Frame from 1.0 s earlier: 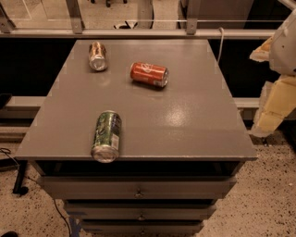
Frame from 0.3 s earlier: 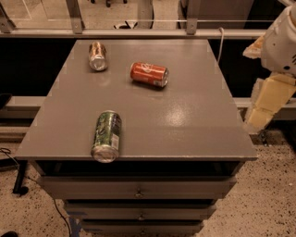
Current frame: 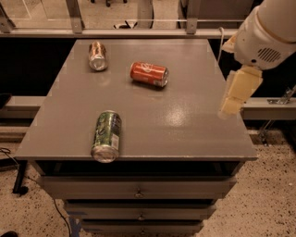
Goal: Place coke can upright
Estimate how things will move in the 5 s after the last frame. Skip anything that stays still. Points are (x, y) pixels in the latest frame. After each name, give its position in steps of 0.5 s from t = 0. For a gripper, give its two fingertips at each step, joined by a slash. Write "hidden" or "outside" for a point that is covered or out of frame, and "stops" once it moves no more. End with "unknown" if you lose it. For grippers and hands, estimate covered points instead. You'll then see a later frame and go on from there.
red coke can: (149, 75) (149, 75) (149, 75) (149, 75) (149, 75) (150, 74) (152, 71) (150, 65) (150, 57) (156, 51) (165, 49)
robot gripper: (222, 116)/(223, 48) (192, 97)/(196, 38) (163, 87)/(172, 37) (148, 86)/(154, 44) (142, 87)/(148, 51) (140, 87)/(145, 57) (141, 81)/(144, 64) (138, 73)/(142, 55) (137, 62)/(142, 45) (144, 54)/(149, 37) (155, 49)/(160, 31)

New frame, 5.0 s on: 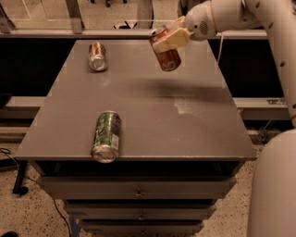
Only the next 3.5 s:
red coke can: (165, 49) (173, 51) (178, 57) (180, 62) (180, 67) (180, 69) (179, 71) (179, 73)
robot gripper: (155, 49)/(160, 31) (165, 50)/(170, 34) (172, 56)/(176, 40) (174, 62)/(179, 45) (175, 68)/(180, 50) (178, 76)/(183, 49) (181, 85)/(186, 48) (183, 90)/(187, 48)

